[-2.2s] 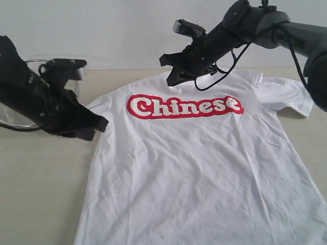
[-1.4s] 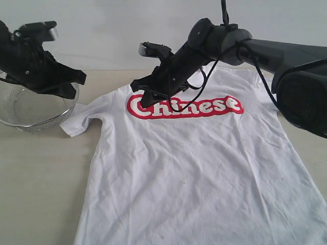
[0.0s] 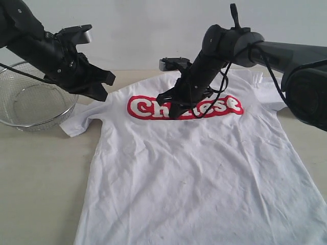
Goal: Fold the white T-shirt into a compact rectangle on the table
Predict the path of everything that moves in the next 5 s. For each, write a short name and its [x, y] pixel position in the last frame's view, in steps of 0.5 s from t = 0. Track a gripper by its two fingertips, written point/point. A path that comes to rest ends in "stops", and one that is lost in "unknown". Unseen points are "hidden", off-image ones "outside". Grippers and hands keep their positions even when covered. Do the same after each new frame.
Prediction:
robot's left gripper: [104, 98]/[105, 98] [100, 93]/[101, 93] [98, 103]/[100, 104] [108, 124]/[109, 124] [106, 203]/[108, 204] outside outside outside outside outside outside
robot's right gripper: [172, 120]/[172, 120] [179, 126]/[179, 126] [174, 99]/[174, 99] [202, 92]/[202, 91] [254, 181]/[254, 181] [244, 201]/[244, 201] [247, 205]/[247, 205] [250, 210]/[250, 210] [252, 204]/[252, 204] [288, 209]/[288, 209] [292, 224]/[292, 224]

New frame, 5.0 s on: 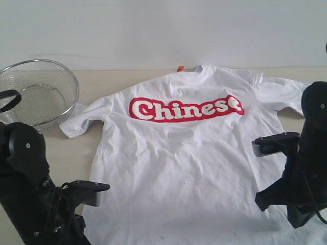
white T-shirt with red logo: [198, 164] [198, 164] [200, 165] [202, 167] stops
robot's right gripper: [292, 224]/[292, 224] [296, 236]/[296, 236] outside outside [273, 177]/[273, 177] [181, 71]/[197, 71] [161, 84]/[172, 82] [170, 88]/[171, 88] [173, 100]/[174, 100] [174, 93]/[174, 93] [159, 67]/[165, 66]

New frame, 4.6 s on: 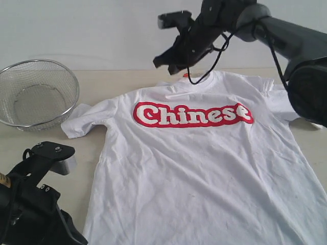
robot's left gripper: outside outside outside outside outside outside outside outside outside [100, 204]/[102, 205] [99, 206]/[101, 207]
robot's right gripper: [172, 72]/[172, 72] [156, 73]/[168, 72] [157, 86]/[169, 83] [159, 91]/[164, 89] [161, 86]/[162, 86] [160, 63]/[160, 63] [158, 48]/[158, 48] [160, 75]/[177, 73] [195, 67]/[196, 67] [201, 73]/[201, 73] [268, 73]/[268, 73]

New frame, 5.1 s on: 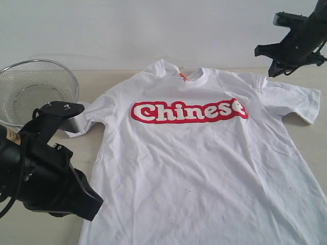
robot's left gripper: [99, 207]/[101, 208] [100, 210]/[101, 211] [99, 211]/[101, 212] [100, 211]/[101, 212] [100, 210]/[102, 211] [69, 86]/[71, 86] [94, 90]/[95, 90] [97, 90]/[98, 90] [97, 101]/[98, 102] [98, 106]/[100, 107] [92, 104]/[94, 105]
robot's right gripper: [270, 75]/[270, 75] [268, 95]/[269, 95] [286, 96]/[286, 96] [306, 96]/[306, 96] [308, 93]/[308, 93] [206, 59]/[206, 59] [173, 73]/[173, 73] stops

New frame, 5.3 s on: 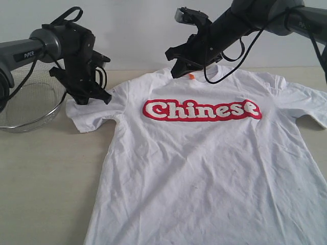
wire mesh basket: [27, 95] [20, 95] [18, 93] stops
robot's left gripper: [82, 105]/[83, 105] [74, 106]/[76, 106] [78, 105]/[79, 106] [95, 98]/[96, 98] [89, 100]/[91, 100] [93, 79]/[95, 79] [101, 89]/[103, 89] [101, 99]/[102, 99] [93, 98]/[95, 98] [86, 93]/[88, 93] [95, 75]/[96, 75]

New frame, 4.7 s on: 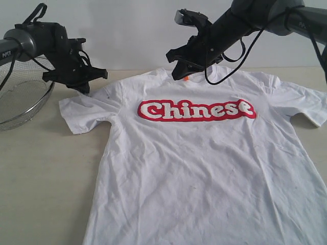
robot's left gripper: [86, 90]/[87, 90] [91, 63]/[92, 63] [43, 40]/[45, 40] [19, 62]/[21, 62] [20, 99]/[22, 99] [33, 112]/[35, 112] [67, 85]/[69, 85] [101, 168]/[103, 168] [101, 196]/[103, 197] [108, 184]/[110, 185] [108, 181]/[110, 181]
robot's right gripper: [174, 76]/[174, 76] [171, 73]/[171, 73] [176, 75]/[176, 75] [181, 75]/[181, 75] [184, 87]/[185, 87] [184, 85]/[184, 85] [228, 68]/[228, 68] [279, 94]/[279, 94] [291, 102]/[302, 117] [303, 106]/[311, 128] [304, 111]/[311, 132]

